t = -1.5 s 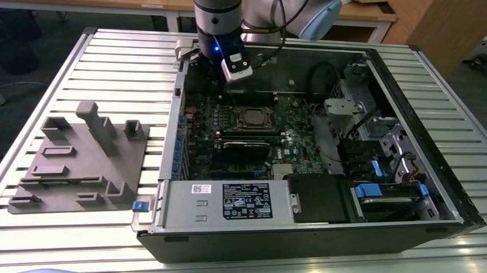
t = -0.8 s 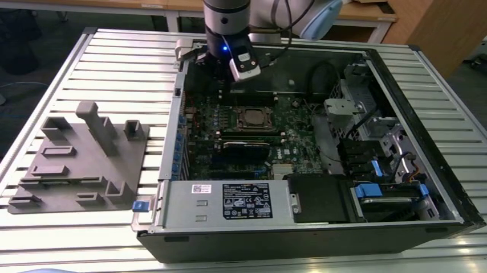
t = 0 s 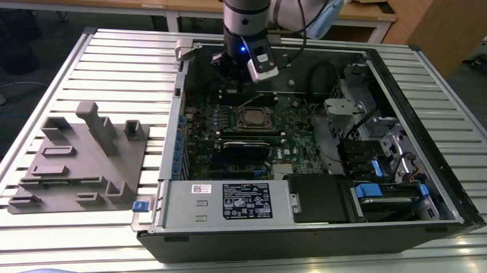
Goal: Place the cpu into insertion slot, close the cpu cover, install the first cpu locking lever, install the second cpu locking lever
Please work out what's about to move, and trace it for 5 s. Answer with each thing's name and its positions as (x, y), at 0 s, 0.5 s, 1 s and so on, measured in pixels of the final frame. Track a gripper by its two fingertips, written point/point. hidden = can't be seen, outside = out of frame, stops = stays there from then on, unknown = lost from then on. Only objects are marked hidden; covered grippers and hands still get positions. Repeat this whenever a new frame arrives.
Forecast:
gripper: (241, 90)/(241, 89) (242, 90)/(242, 90) (242, 90)/(242, 90) (245, 91)/(244, 91) (248, 92)/(248, 92) (250, 93)/(250, 93) (253, 95)/(252, 95) stops

